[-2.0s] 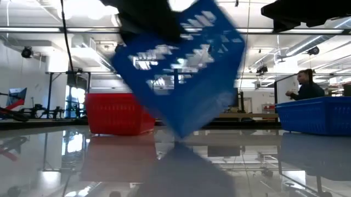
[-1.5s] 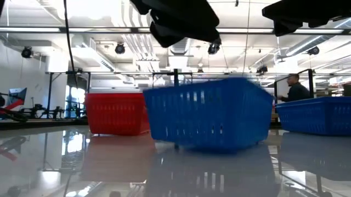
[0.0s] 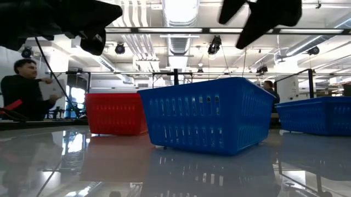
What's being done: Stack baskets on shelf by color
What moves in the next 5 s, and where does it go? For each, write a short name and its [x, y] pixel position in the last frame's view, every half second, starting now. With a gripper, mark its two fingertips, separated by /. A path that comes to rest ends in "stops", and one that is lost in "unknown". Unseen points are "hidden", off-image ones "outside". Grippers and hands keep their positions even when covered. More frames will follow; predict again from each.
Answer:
blue plastic basket: [207, 115] [207, 115] [208, 115] [220, 99] [266, 35] [320, 55] [326, 86] [326, 99] [326, 111] stops
robot's left gripper: [120, 10]/[120, 10] [121, 11]/[121, 11] [121, 9]/[121, 9] [120, 9]/[120, 9] [120, 11]/[120, 10] [120, 11]/[120, 10] [121, 11]/[121, 11] [121, 13]/[121, 13] [127, 23]/[127, 22] [132, 67]/[132, 67] [132, 85]/[133, 86]
robot's right gripper: [224, 26]/[239, 48] [191, 46]/[216, 67] [171, 93]/[191, 94] [222, 111]/[224, 110] [285, 7]/[285, 7] [345, 43]/[345, 43] outside outside [345, 63]/[331, 65] [286, 42]/[285, 42] [275, 32]/[274, 32]

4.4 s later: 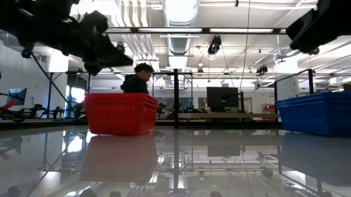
orange plastic basket: hidden hidden hidden hidden [129, 90] [142, 52] [188, 40] [231, 92] [235, 118] stops
robot's left gripper: [133, 61]/[133, 61] [132, 79]/[133, 79] [132, 101]/[133, 105] [131, 113]/[130, 118] [127, 99]/[127, 99] [117, 28]/[117, 28] [183, 23]/[183, 23] [231, 98]/[231, 98] [236, 82]/[240, 81] [206, 13]/[206, 11] [140, 11]/[140, 11]
robot's right gripper: [295, 46]/[295, 46] [275, 32]/[274, 32] [275, 36]/[275, 37] [276, 40]/[276, 40] [276, 39]/[276, 39] [276, 40]/[276, 40] [274, 30]/[274, 31] [280, 22]/[280, 23] [282, 22]/[281, 22] outside outside

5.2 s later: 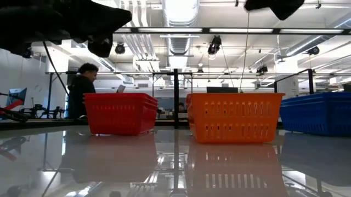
orange plastic basket: [235, 118] [235, 118] [235, 118] [246, 103] [291, 44] hidden hidden hidden hidden hidden hidden
robot's left gripper: [131, 16]/[131, 16] [132, 26]/[132, 26] [132, 27]/[132, 27] [131, 29]/[131, 29] [130, 33]/[130, 33] [130, 32]/[130, 32] [130, 31]/[130, 31] [131, 30]/[131, 30] [131, 30]/[131, 30] [132, 27]/[132, 27] [136, 29]/[136, 29]
robot's right gripper: [248, 3]/[247, 5] [248, 27]/[243, 40] [237, 99]/[233, 95] [241, 101]/[241, 101] outside outside outside outside outside outside [300, 4]/[300, 4]

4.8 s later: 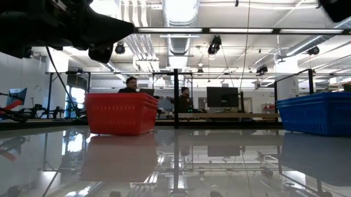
stack of red plastic baskets: [121, 114] [121, 114] [121, 114] [121, 114] [121, 114] [131, 100] [182, 64] [214, 66] [210, 84] [202, 91] [197, 97]
robot's left gripper: [133, 28]/[133, 28] [147, 38]/[147, 38] [126, 47]/[124, 43] [112, 69]/[108, 67] [119, 96]/[113, 98] [111, 116]/[110, 116] [190, 43]/[190, 43] [218, 63]/[218, 63] [211, 81]/[211, 81] [201, 89]/[201, 89] [196, 97]/[196, 97]
robot's right gripper: outside [263, 4]/[263, 4] [269, 11]/[269, 11] [274, 16]/[274, 16] [274, 15]/[274, 15] [274, 14]/[274, 14] outside outside stops

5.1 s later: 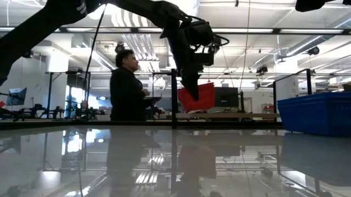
orange plastic basket: hidden hidden hidden hidden hidden hidden hidden hidden [273, 3] [253, 57] [245, 96]
robot's left gripper: [195, 98]/[195, 98] [195, 97]/[196, 97] [201, 81]/[202, 82] [216, 43]/[216, 43] [179, 33]/[179, 33] [174, 36]/[174, 36] [174, 32]/[174, 32] [174, 33]/[173, 32] stops
robot's right gripper: outside outside outside outside [314, 37]/[312, 39] outside outside outside outside [267, 57]/[267, 57] [253, 95]/[253, 95]

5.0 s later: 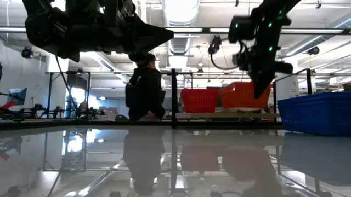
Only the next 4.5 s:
orange plastic basket: [245, 96] [241, 98] [238, 100] stops
robot's right gripper: [253, 95]/[253, 95] [239, 103]/[239, 103] [238, 101]/[238, 101] [240, 102]/[240, 102] [241, 102]/[239, 102] [241, 98]/[240, 97] [241, 88]/[240, 87] [243, 69]/[242, 69] [251, 64]/[250, 65] [286, 56]/[285, 57]

